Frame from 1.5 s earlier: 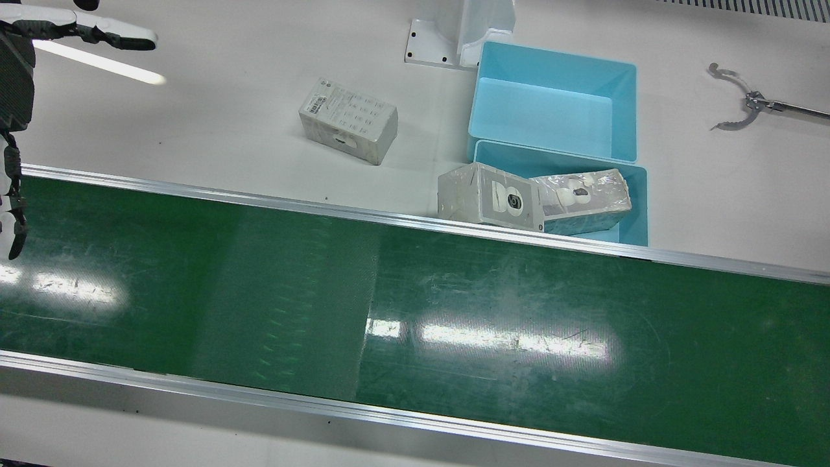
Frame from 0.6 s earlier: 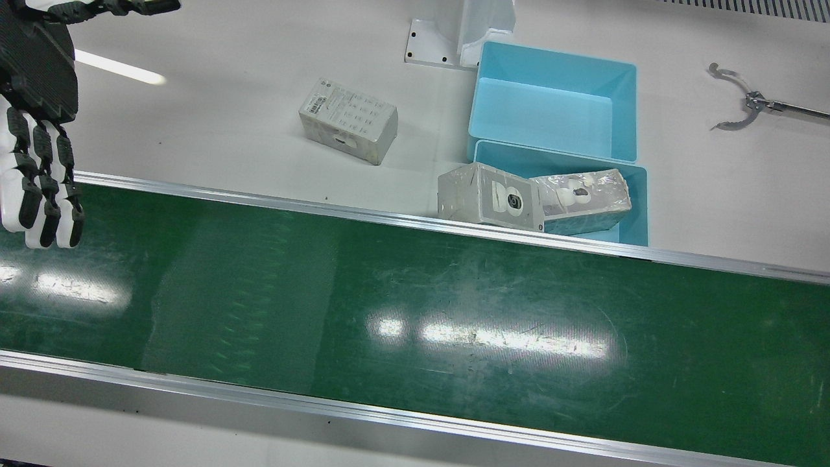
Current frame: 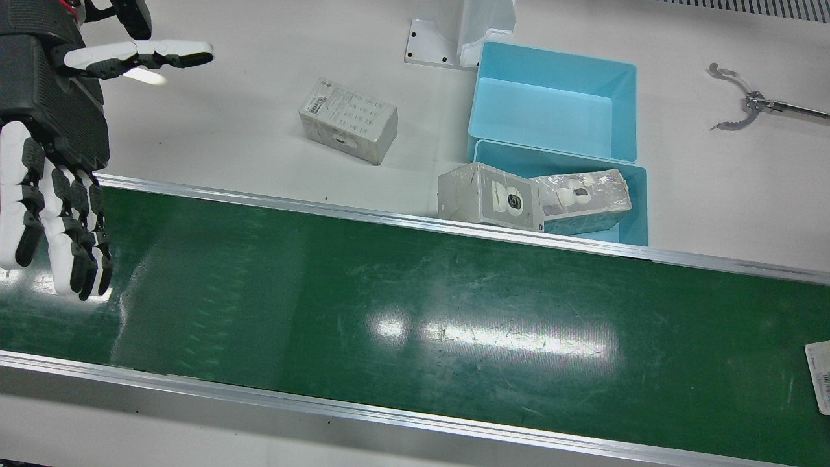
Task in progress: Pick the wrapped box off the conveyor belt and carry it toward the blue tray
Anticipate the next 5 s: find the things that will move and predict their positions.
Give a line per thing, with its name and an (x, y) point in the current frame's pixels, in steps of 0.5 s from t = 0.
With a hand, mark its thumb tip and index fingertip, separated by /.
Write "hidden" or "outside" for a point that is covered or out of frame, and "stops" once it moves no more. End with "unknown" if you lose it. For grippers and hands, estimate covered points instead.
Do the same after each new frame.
white plastic-wrapped box: (822, 376) (813, 371) (804, 366) (791, 361) (775, 355) (762, 352) (740, 348) (718, 343) (696, 339) (672, 337) (649, 334)
five-fingered robot hand: (211, 53)/(17, 266) (224, 59)/(46, 272) (237, 64)/(75, 278) (247, 76)/(91, 295) (254, 100)/(96, 325) (263, 127)/(119, 347) (270, 131)/(136, 347) (276, 133)/(153, 346) (282, 137)/(169, 347) (286, 150)/(180, 358) (290, 163)/(191, 370)

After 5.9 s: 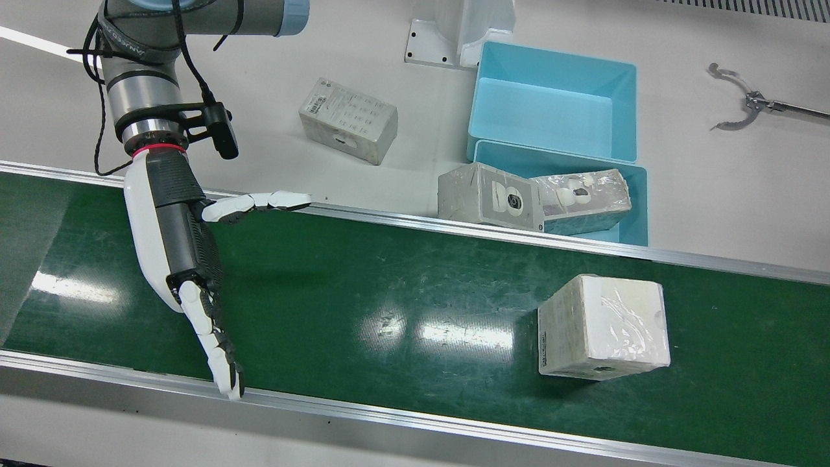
white plastic-wrapped box: (604, 327) (569, 322) (538, 318) (512, 314) (486, 310) (456, 306) (423, 302) (393, 298) (364, 294) (335, 290) (330, 268)
five-fingered robot hand: (310, 201)/(228, 390) (318, 210)/(240, 393) (323, 215)/(249, 394) (326, 214)/(254, 393) (331, 214)/(259, 391) (335, 216)/(265, 391) (339, 220)/(271, 393) (342, 221)/(276, 394) (345, 222)/(280, 395) (349, 223)/(285, 396) (342, 206)/(304, 341)

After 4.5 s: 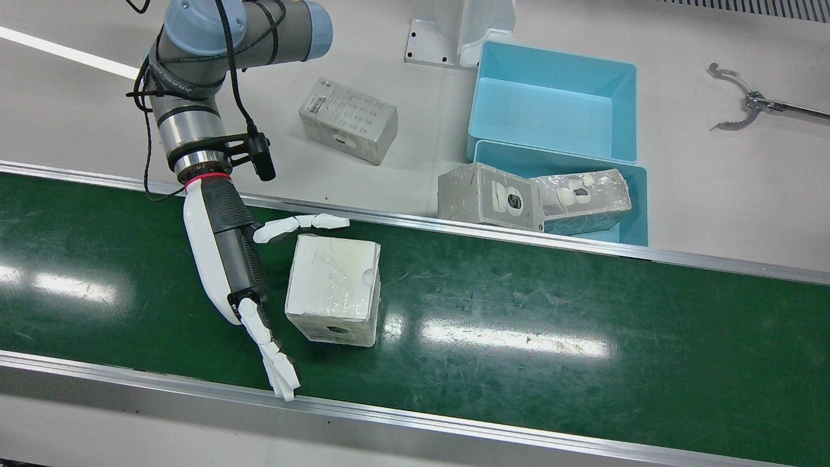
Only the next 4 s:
white plastic-wrapped box: (333, 289) (330, 267) (342, 236) (423, 165) (504, 94) (564, 63) (587, 76) (598, 102) (609, 128)
five-fingered robot hand: (349, 223)/(285, 396) (342, 205)/(305, 338) (350, 175)/(337, 276) (424, 91)/(418, 198) (499, 7)/(498, 120) (549, 1)/(563, 86) (562, 2)/(585, 87) (564, 5)/(594, 100) (566, 7)/(602, 112)

